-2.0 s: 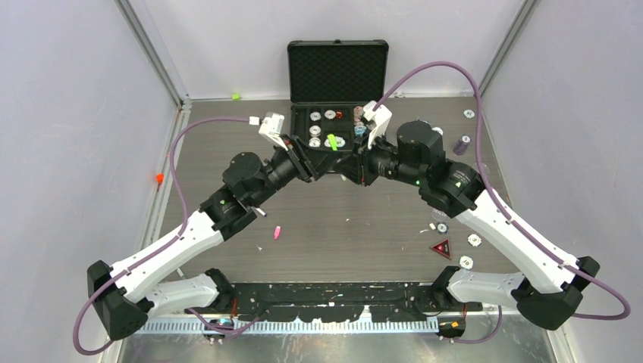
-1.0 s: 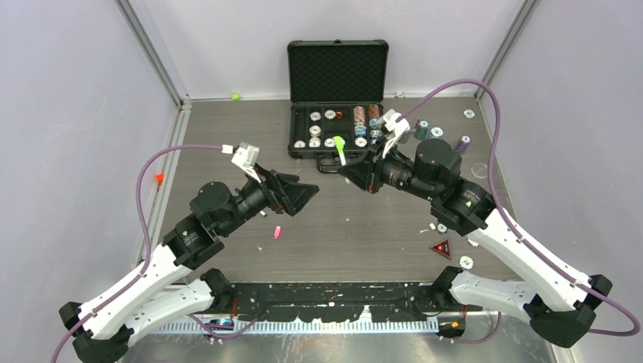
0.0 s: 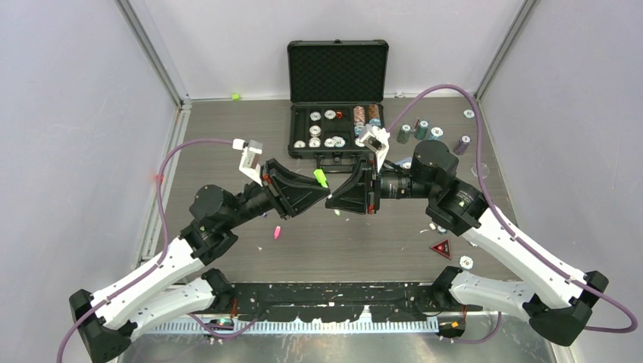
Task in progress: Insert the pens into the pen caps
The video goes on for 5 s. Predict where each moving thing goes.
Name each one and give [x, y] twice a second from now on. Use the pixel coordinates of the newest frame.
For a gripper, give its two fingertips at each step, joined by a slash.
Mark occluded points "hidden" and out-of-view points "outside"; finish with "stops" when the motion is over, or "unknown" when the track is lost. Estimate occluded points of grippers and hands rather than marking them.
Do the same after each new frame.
white pen with green cap: [328, 191] [326, 189] [326, 187] [327, 185] [327, 184] [328, 183] [349, 176] [378, 197] [384, 211] [371, 200] [367, 191]
robot's left gripper: [327, 184]/[329, 188] [327, 184]/[327, 185] [329, 181]/[329, 182] [327, 181]/[327, 181] [328, 181]/[328, 181] [327, 180]/[328, 180] [299, 189]/[316, 195] [228, 213]/[253, 211] [186, 235]/[213, 228] [176, 234]/[204, 225] [172, 235]/[198, 224]
robot's right gripper: [326, 202]/[326, 200] [326, 205]/[331, 193] [328, 196]/[333, 189] [327, 193]/[330, 191] [327, 192]/[330, 189] [329, 190]/[330, 189] [347, 181]/[349, 180] [378, 202]/[380, 202] [391, 220]/[393, 220] [372, 205]/[374, 204] [368, 195]/[370, 195]

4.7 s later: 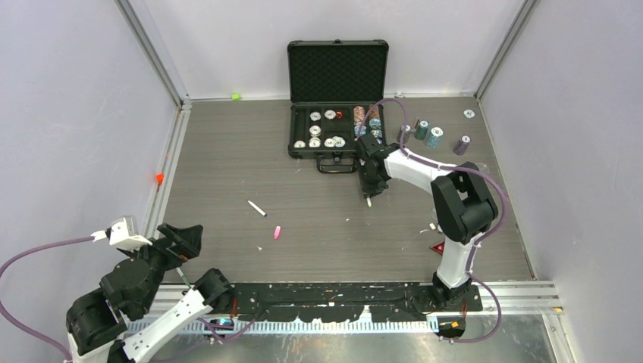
white pen: [257, 209] [257, 209] [257, 209] [257, 209] [257, 209] [257, 209] [257, 209] [256, 209] [266, 208] [297, 202] hidden
robot's left gripper: [173, 235]/[199, 224] [172, 235]/[199, 224] [175, 233]/[203, 222] [178, 231]/[207, 220] [176, 232]/[204, 221] [173, 234]/[198, 223] [173, 234]/[199, 223] [173, 234]/[199, 223] [174, 233]/[200, 223] [192, 224]/[223, 218] [240, 220]/[266, 219]
robot's right gripper: [368, 197]/[370, 196] [366, 195]/[373, 194] [363, 187]/[381, 184] [316, 174]/[335, 166] [282, 193]/[299, 183] [261, 206]/[275, 197] [257, 213]/[267, 206] [258, 215]/[261, 213] [261, 213]/[261, 212] [306, 201]/[307, 201] [330, 199]/[330, 199]

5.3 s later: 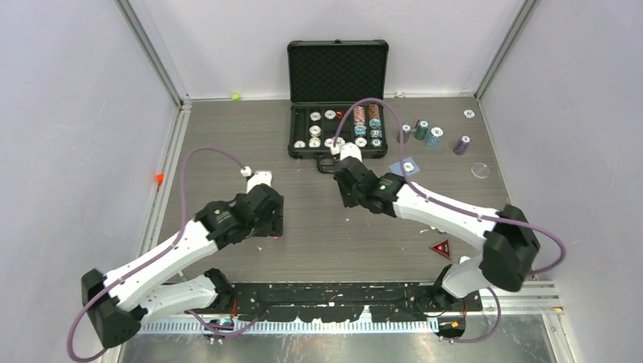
white pen: hidden [365, 183] [367, 192] [356, 198] [335, 203] [328, 203] [327, 204] [325, 206] [323, 206] [322, 205] [332, 202]
robot's left gripper: [257, 224]/[279, 225] [270, 225]/[287, 226] [273, 231]/[284, 231] [271, 227]/[290, 228] [298, 199]/[310, 199] [319, 194]/[324, 194] [312, 192]/[317, 195] [322, 196]/[325, 197] [325, 197]/[326, 197] [324, 195]/[324, 195] [302, 201]/[314, 203]
robot's right gripper: [347, 195]/[347, 194] [367, 191]/[368, 191] [369, 196]/[370, 196] [360, 205]/[360, 205] [338, 209]/[338, 209] [330, 210]/[330, 210] [331, 209]/[332, 209] [326, 213]/[326, 213] [321, 213]/[325, 209] [319, 211]/[320, 210] [329, 207]/[330, 207]

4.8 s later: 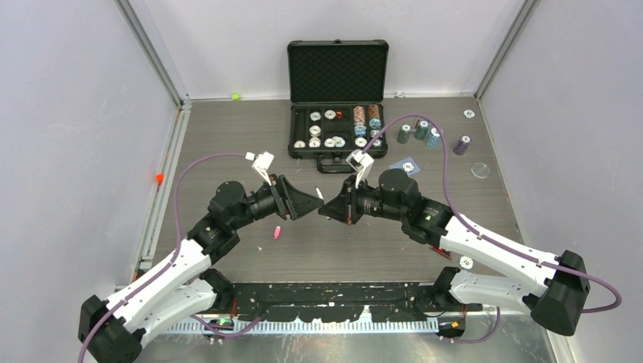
white pen: [323, 204] [352, 200] [362, 202] [362, 204] [362, 205] [361, 204] [360, 204] [353, 204] [346, 204] [338, 207] [326, 203]
pink pen cap: [277, 233] [277, 233] [277, 233] [277, 233] [279, 233] [282, 233] [283, 233] [298, 214] [310, 197] [316, 180] [316, 175]
robot's left gripper: [314, 197]/[322, 199] [271, 221]/[292, 220] [269, 228]/[284, 229] [272, 231]/[281, 233] [277, 231]/[281, 231] [277, 230]/[288, 231] [282, 231]/[285, 231] [300, 215]/[301, 215] [309, 192]/[309, 192] [316, 178]/[316, 177] [314, 171]/[314, 171]
robot's right gripper: [321, 209]/[322, 209] [351, 206]/[352, 205] [361, 209]/[362, 208] [362, 212]/[363, 211] [361, 212]/[362, 212] [360, 213]/[361, 212] [360, 213]/[361, 212] [353, 212]/[355, 211] [345, 211]/[346, 210] [337, 214]/[339, 214] [326, 211]/[327, 210]

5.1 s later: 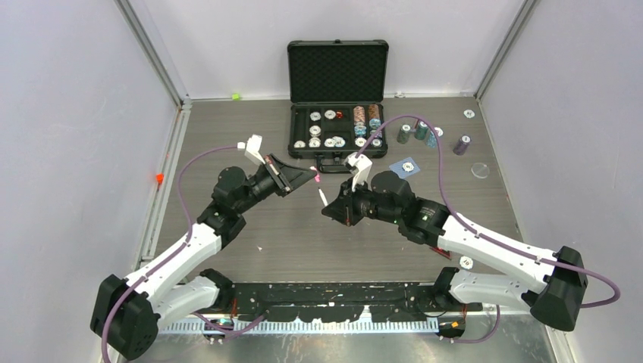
white pen: [325, 202] [324, 199] [323, 196] [323, 195] [322, 192] [321, 191] hidden hidden [312, 180] [312, 180] hidden
pink pen cap: [315, 174] [315, 176] [316, 177] [316, 177] [316, 175] [315, 175] hidden hidden [305, 164] [306, 162] hidden
robot's left gripper: [314, 172]/[314, 171] [313, 172]/[313, 172] [314, 174]/[314, 174] [315, 175]/[316, 175] [315, 173]/[315, 173] [313, 173]/[314, 173] [306, 170]/[306, 170] [300, 170]/[301, 169] [305, 164]/[305, 164] [307, 161]/[307, 161] [308, 157]/[309, 157]
robot's right gripper: [325, 210]/[326, 210] [324, 208]/[325, 207] [324, 207]/[325, 206] [322, 204]/[324, 204] [324, 201]/[325, 200] [322, 198]/[323, 198] [317, 193]/[318, 192] [312, 192]/[314, 191] [313, 189]/[314, 188] [311, 188]/[312, 187] [317, 181]/[318, 180]

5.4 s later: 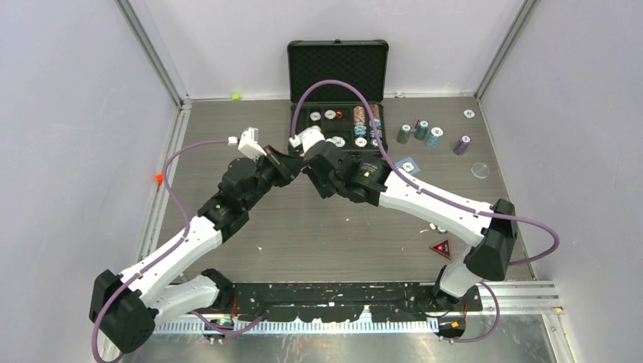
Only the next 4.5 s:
white pen: hidden hidden [315, 185] [319, 174] [335, 165] [355, 180] [356, 204] hidden hidden hidden
pink pen cap: hidden [308, 164] [308, 167] [312, 156] [330, 146] [351, 164] [354, 192] hidden hidden hidden
robot's left gripper: [306, 161]/[307, 161] [312, 164]/[313, 164] [311, 168]/[311, 168] [311, 179]/[316, 184] [289, 202]/[304, 211] [213, 208]/[242, 204] [209, 216]/[241, 212] stops
robot's right gripper: [320, 181]/[321, 180] [321, 186]/[323, 185] [315, 192]/[316, 191] [316, 188]/[317, 187] [330, 167]/[332, 166] [355, 188]/[357, 188] [357, 215]/[359, 215] [355, 223]/[357, 223] [356, 227]/[357, 227] [354, 228]/[358, 228]

